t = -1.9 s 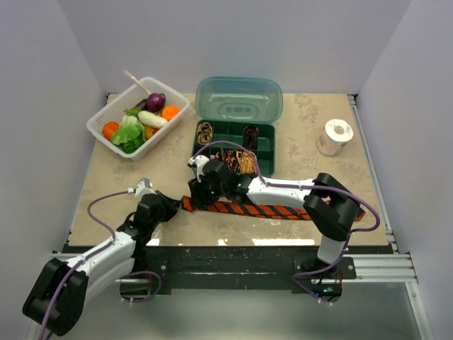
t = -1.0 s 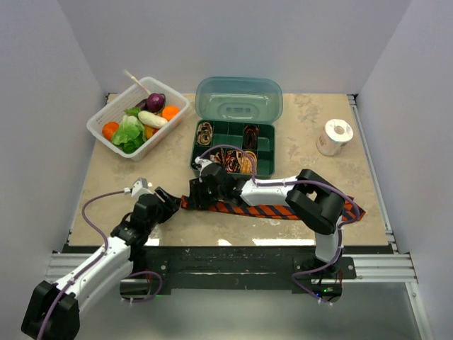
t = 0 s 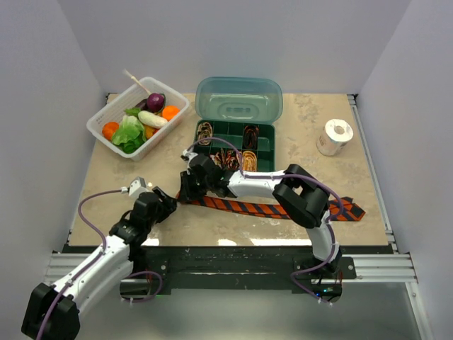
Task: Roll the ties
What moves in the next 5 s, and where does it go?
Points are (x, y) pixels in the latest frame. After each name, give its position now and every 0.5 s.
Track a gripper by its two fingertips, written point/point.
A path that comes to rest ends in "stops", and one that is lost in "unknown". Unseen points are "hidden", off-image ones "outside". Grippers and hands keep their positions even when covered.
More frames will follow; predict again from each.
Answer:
orange and navy striped tie: (273, 210) (267, 208) (265, 208) (265, 208) (267, 209) (278, 211) (283, 212) (284, 212) (283, 212) (280, 213) (277, 213)
robot's left gripper: (165, 208)/(175, 200) (157, 197)/(168, 188) (154, 196)/(166, 187) (154, 195)/(169, 186) (155, 181)/(170, 174) (166, 192)/(179, 187) (174, 200)/(183, 196) (181, 197)/(183, 196) (182, 198)/(182, 198) (178, 199)/(178, 199) (176, 196)/(176, 196)
robot's right gripper: (178, 200)/(181, 199) (167, 193)/(176, 190) (168, 193)/(176, 189) (179, 193)/(185, 189) (191, 196)/(194, 193) (210, 204)/(214, 202) (199, 197)/(203, 194) (196, 200)/(197, 200) (192, 198)/(192, 198) (189, 199)/(189, 199) (184, 203)/(184, 203)

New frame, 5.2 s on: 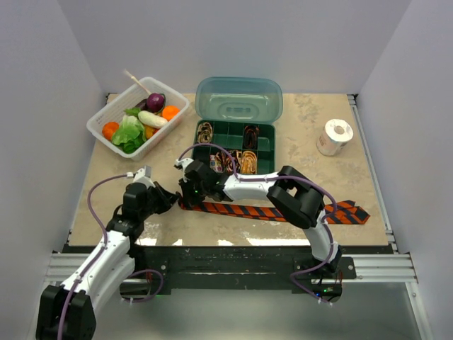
robot's left gripper: (177, 196)/(177, 196) (182, 197)/(182, 197) (183, 199)/(183, 199) (183, 199)/(183, 199) (183, 200)/(183, 200) (180, 200)/(180, 200) (180, 200)/(180, 200) (180, 200)/(180, 200) (181, 201)/(181, 201) (185, 202)/(185, 202) (189, 205)/(189, 205)
robot's right gripper: (184, 203)/(184, 203) (182, 204)/(182, 204) (181, 206)/(181, 206) (186, 203)/(186, 203) (190, 195)/(190, 195) (184, 206)/(184, 206) (179, 207)/(179, 207) (178, 207)/(178, 207) (184, 204)/(184, 203) (192, 197)/(192, 197) (193, 197)/(193, 197)

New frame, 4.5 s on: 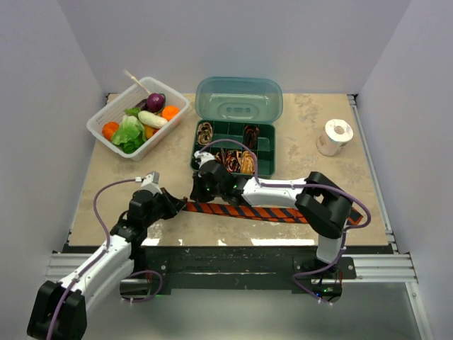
robot's right gripper: (192, 197)/(192, 197) (193, 197)/(193, 197) (194, 197)/(194, 197) (194, 196)/(194, 196) (193, 200)/(193, 200) (195, 201)/(195, 201) (196, 201)/(196, 201) (196, 201)/(196, 201) (196, 196)/(196, 196) (199, 198)/(199, 198) (201, 204)/(201, 204)

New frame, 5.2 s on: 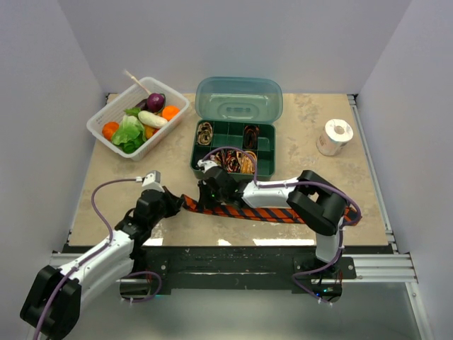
robot's left gripper: (182, 200)/(182, 200) (182, 198)/(182, 198) (187, 194)/(187, 194) (190, 195)/(190, 195) (193, 198)/(193, 198) (194, 202)/(194, 202) (194, 204)/(194, 204) (196, 211)/(196, 211) (197, 213)/(197, 213) (201, 213)/(201, 213) (206, 213)/(210, 213)
robot's right gripper: (199, 205)/(199, 205) (195, 207)/(195, 207) (191, 205)/(191, 205) (190, 205)/(190, 205) (189, 208)/(189, 208) (191, 211)/(191, 211) (193, 212)/(193, 212) (198, 215)/(198, 215) (207, 213)/(207, 213) (212, 209)/(212, 209) (215, 209)/(215, 209)

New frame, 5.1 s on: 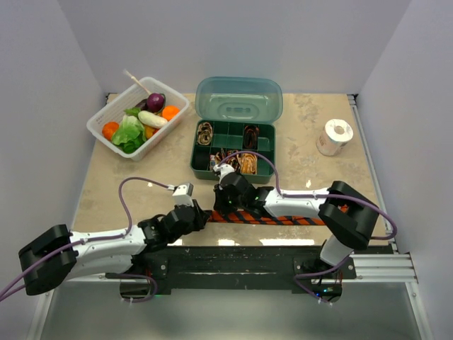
robot's left gripper: (207, 215)/(208, 215) (207, 216)/(207, 216) (202, 214)/(206, 213) (187, 211)/(201, 207) (192, 214)/(200, 211) (198, 212)/(200, 212) (198, 209)/(200, 209) (197, 205)/(199, 205) (199, 203)/(201, 203) (200, 203)/(202, 203) (196, 204)/(198, 204)
robot's right gripper: (215, 207)/(215, 207) (210, 208)/(210, 208) (208, 211)/(208, 211) (208, 211)/(208, 211) (208, 211)/(208, 211) (208, 211)/(208, 211) (211, 207)/(211, 207) (209, 209)/(209, 209) (204, 209)/(204, 209) (201, 209)/(201, 209) (199, 208)/(199, 208)

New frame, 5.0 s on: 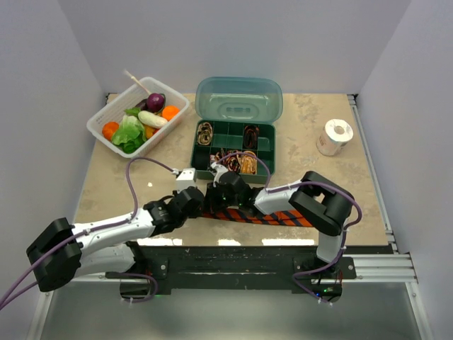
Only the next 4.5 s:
orange and navy striped tie: (273, 217) (274, 217) (278, 218) (281, 218) (283, 218) (283, 218) (282, 218) stops
robot's left gripper: (196, 204)/(198, 204) (196, 205)/(198, 205) (199, 207)/(202, 207) (203, 209)/(213, 210) (210, 211)/(219, 212) (204, 210)/(214, 210) (195, 213)/(206, 212) (198, 211)/(209, 210) stops
robot's right gripper: (199, 208)/(199, 208) (203, 209)/(203, 209) (210, 200)/(210, 200) (215, 202)/(215, 202) (215, 201)/(215, 201) (212, 202)/(212, 202) (208, 206)/(208, 206) (212, 208)/(212, 208) (214, 213)/(214, 213) (206, 212)/(206, 212)

